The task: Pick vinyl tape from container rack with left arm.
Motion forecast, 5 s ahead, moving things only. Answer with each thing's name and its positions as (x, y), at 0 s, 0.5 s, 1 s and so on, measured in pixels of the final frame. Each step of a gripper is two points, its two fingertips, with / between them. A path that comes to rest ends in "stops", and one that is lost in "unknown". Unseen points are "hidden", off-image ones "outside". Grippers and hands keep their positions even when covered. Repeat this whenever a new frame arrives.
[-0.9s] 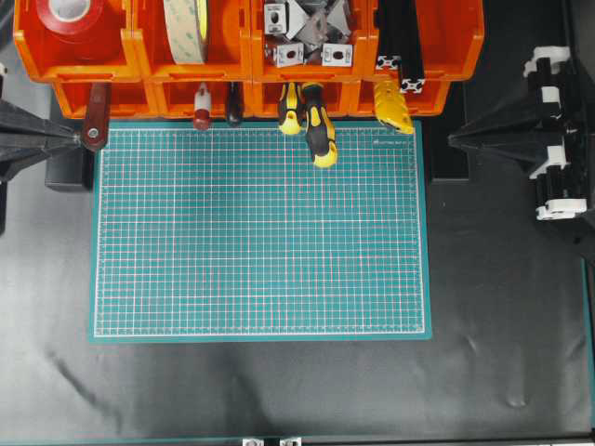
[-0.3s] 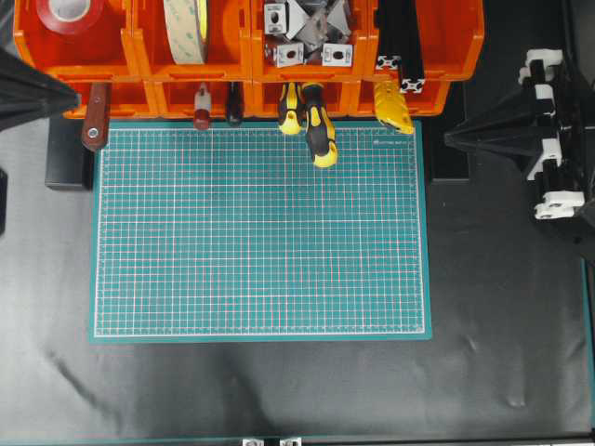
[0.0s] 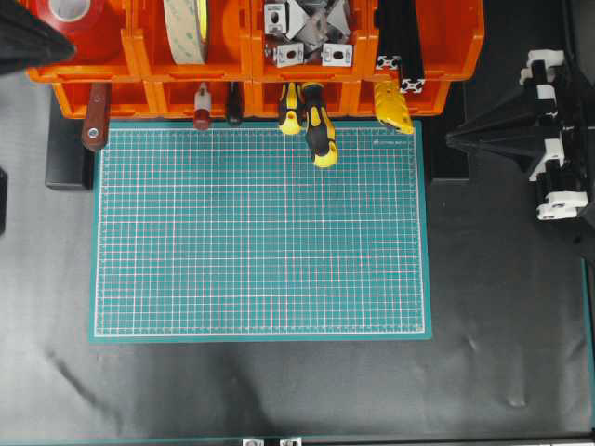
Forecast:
red vinyl tape roll: (70, 7) (70, 7) (70, 7) (68, 5) (70, 4) (72, 2) (74, 17) hidden hidden hidden (247, 267)
robot's left gripper: (74, 45)/(75, 53) (71, 1)/(74, 69) outside/(81, 73) (77, 1)/(85, 77) (88, 2)/(96, 73) (91, 17)/(93, 41) (87, 12)/(87, 42) (192, 227)/(188, 252) (249, 264)/(246, 283) (253, 257)/(249, 288) (252, 229)/(244, 294)
robot's right gripper: (455, 139)/(453, 129) (460, 140)/(459, 130) (472, 139)/(470, 128) (472, 139)/(471, 129) (473, 139)/(471, 129) (473, 139)/(471, 129) (476, 133)/(474, 123) (479, 127)/(477, 117) (483, 125)/(482, 114) stops

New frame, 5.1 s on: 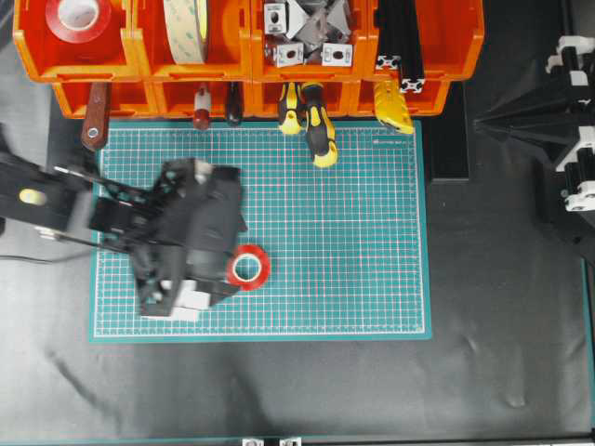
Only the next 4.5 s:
robot's left gripper: (242, 224)/(233, 292) (133, 187)/(111, 270) (14, 121)/outside (20, 120)/outside (9, 113)/outside (21, 121)/outside (23, 122)/outside (24, 123)/outside (28, 126)/(2, 208) (27, 128)/(3, 213)
robot's right gripper: (485, 124)/(484, 113) (487, 123)/(486, 112) (500, 118)/(498, 107) (500, 116)/(498, 105) (499, 116)/(497, 105) (500, 116)/(499, 105) (499, 119)/(498, 108) (499, 120)/(497, 109) (499, 123)/(497, 112) (498, 127)/(496, 116)

